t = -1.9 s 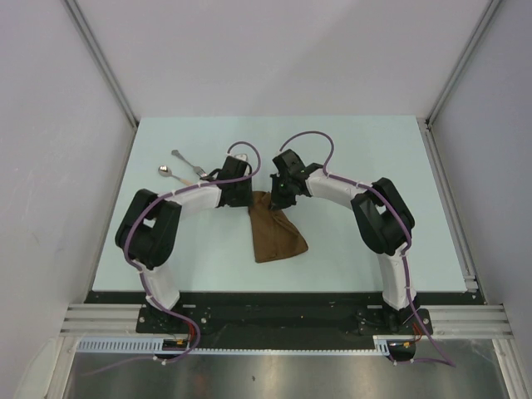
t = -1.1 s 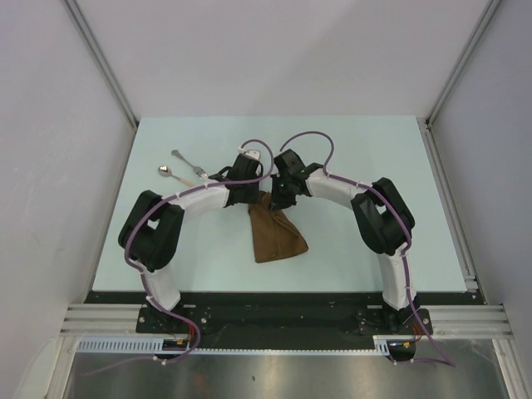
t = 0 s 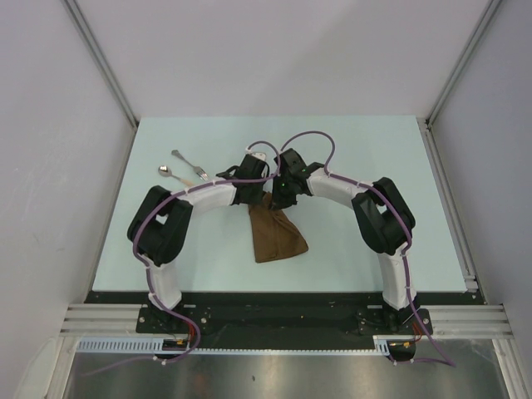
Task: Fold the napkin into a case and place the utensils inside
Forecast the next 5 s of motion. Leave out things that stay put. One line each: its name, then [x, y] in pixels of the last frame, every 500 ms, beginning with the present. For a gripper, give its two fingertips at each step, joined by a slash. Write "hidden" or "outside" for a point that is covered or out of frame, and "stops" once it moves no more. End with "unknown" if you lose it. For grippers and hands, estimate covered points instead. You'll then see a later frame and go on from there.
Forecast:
brown cloth napkin: [274, 231] [274, 230] [273, 231] [270, 230] [267, 230] [265, 228] [263, 227] [260, 227] [252, 225] [248, 223] [247, 223]
robot's left gripper: [255, 200]/[255, 200] [258, 194]/[258, 194] [256, 194]/[256, 194] [257, 196]/[257, 196] [257, 196]/[257, 196] [257, 195]/[257, 195] [254, 195]/[254, 195] [250, 194]/[250, 194] [243, 197]/[243, 197] [236, 196]/[236, 196] [223, 200]/[231, 198]
robot's right gripper: [271, 209]/[271, 209] [270, 209]/[270, 209] [264, 212]/[264, 212] [262, 210]/[262, 210] [261, 207]/[261, 207] [253, 204]/[253, 204] [252, 203]/[252, 203] [248, 201]/[248, 201] [240, 202]/[240, 202] [235, 205]/[235, 205] [235, 205]/[235, 205]

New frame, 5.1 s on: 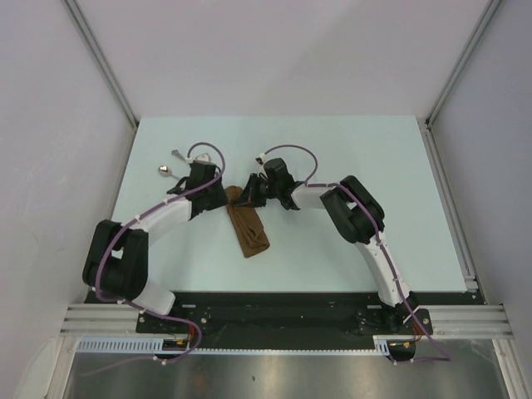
brown cloth napkin: [247, 223] [249, 224] [252, 228] [254, 233] [254, 233] [254, 233] [254, 233] [250, 233] stops
robot's left gripper: [220, 202]/[226, 199] [226, 203]/[227, 203] [247, 208]/[248, 208] [239, 202]/[243, 202] [250, 205]/[254, 206] [248, 203]/[250, 203] [248, 203]/[248, 203] [249, 202]/[249, 202] [243, 203]/[243, 203] [241, 201]/[241, 201] [242, 206]/[242, 206]
robot's right gripper: [235, 205]/[235, 205] [237, 205]/[237, 205] [252, 212]/[252, 212] [253, 213]/[253, 213] [253, 214]/[253, 214] [253, 214]/[253, 214] [253, 214]/[253, 214] [247, 208]/[247, 208] [238, 209]/[238, 209] [240, 207]/[246, 210] [249, 206]/[249, 207]

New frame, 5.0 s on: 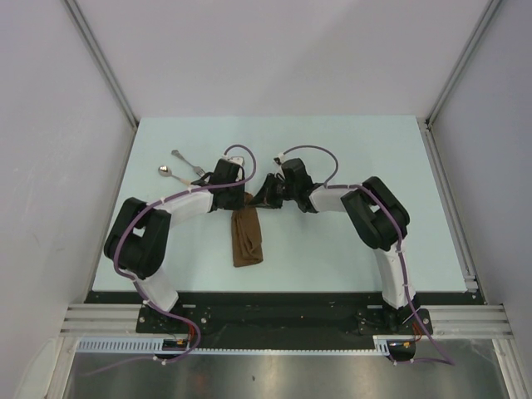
brown cloth napkin: [247, 232] [247, 232] [246, 231] [244, 230] [242, 228] [239, 225] [237, 224] stops
robot's left gripper: [242, 206]/[242, 206] [241, 205]/[241, 205] [240, 205]/[240, 205] [241, 206]/[241, 206] [236, 203]/[236, 203] [222, 203]/[232, 202] [211, 196]/[216, 195] [214, 199]/[217, 198] [212, 199]/[216, 197] [216, 189]/[219, 188] [218, 193]/[220, 192]
robot's right gripper: [249, 204]/[249, 204] [246, 203]/[246, 203] [248, 207]/[248, 207] [240, 206]/[240, 206] [233, 200]/[233, 200] [230, 202]/[230, 202] [229, 202]/[229, 202] [223, 199]/[223, 199] [221, 200]/[221, 200] [226, 202]/[228, 202] [233, 200]/[233, 200]

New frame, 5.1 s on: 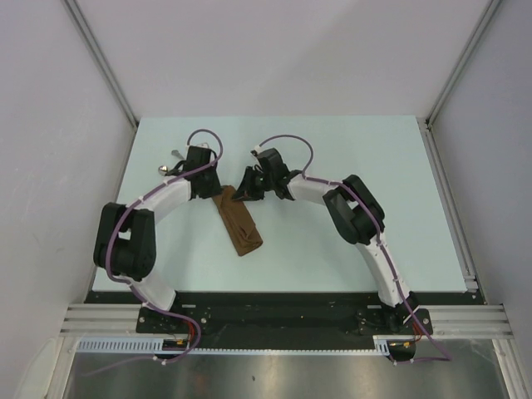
robot's left gripper: [218, 193]/[220, 192] [220, 199]/[222, 199] [221, 199]/[223, 198] [221, 199]/[223, 198] [218, 192]/[224, 190] [230, 215]/[230, 214] [226, 215]/[229, 213] [219, 227]/[220, 226] [223, 239]/[223, 239] [226, 240]/[226, 240] [227, 240]/[227, 240]
robot's right gripper: [233, 199]/[234, 199] [226, 201]/[226, 201] [238, 202]/[238, 202] [239, 231]/[239, 231] [238, 238]/[238, 238] [237, 238]/[238, 238] [240, 238]/[243, 237] [237, 235]/[244, 231] [234, 246]/[244, 237] [238, 243]/[243, 238] [238, 241]/[241, 239]

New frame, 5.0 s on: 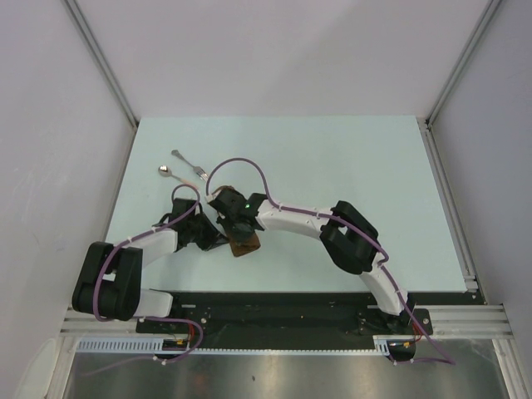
robot's left gripper: [227, 240]/[227, 240] [228, 241]/[228, 241] [229, 242]/[229, 242] [225, 245]/[225, 245] [223, 201]/[223, 201] [223, 214]/[223, 214] [223, 214]/[223, 214] [220, 211]/[221, 210] [211, 185]/[215, 183] [219, 192]/[223, 192] [217, 198]/[221, 197]
robot's right gripper: [239, 241]/[241, 239] [239, 238]/[239, 238] [233, 241]/[233, 241] [235, 247]/[235, 247] [234, 247]/[234, 247] [237, 243]/[241, 242] [229, 236]/[231, 236] [231, 247]/[233, 247] [230, 185]/[231, 185] [229, 198]/[229, 198] [229, 204]/[229, 204]

